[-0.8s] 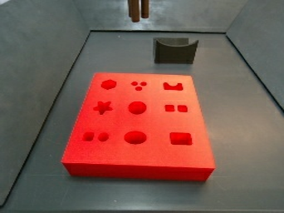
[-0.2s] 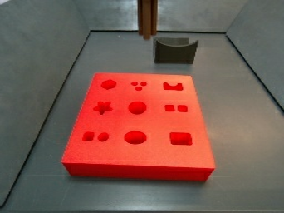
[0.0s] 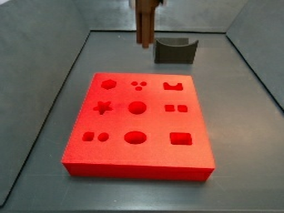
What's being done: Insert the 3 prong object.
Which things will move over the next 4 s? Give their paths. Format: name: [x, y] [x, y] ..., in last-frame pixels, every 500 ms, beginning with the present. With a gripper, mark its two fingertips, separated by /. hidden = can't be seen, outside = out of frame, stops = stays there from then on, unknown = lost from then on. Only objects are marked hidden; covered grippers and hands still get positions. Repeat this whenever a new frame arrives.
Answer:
brown three-prong peg: [146, 18] [135, 39] [132, 53] [137, 55] [141, 56] [142, 60] [143, 63] [141, 76] [140, 81]
gripper: [157, 5]/[136, 8] [145, 34]/[127, 38] [141, 50]/[123, 53] [144, 50]/[125, 51] [151, 55]/[133, 55] [151, 57]/[133, 58] [153, 61]/[135, 62] [150, 75]/[133, 76] [149, 80]/[133, 81]

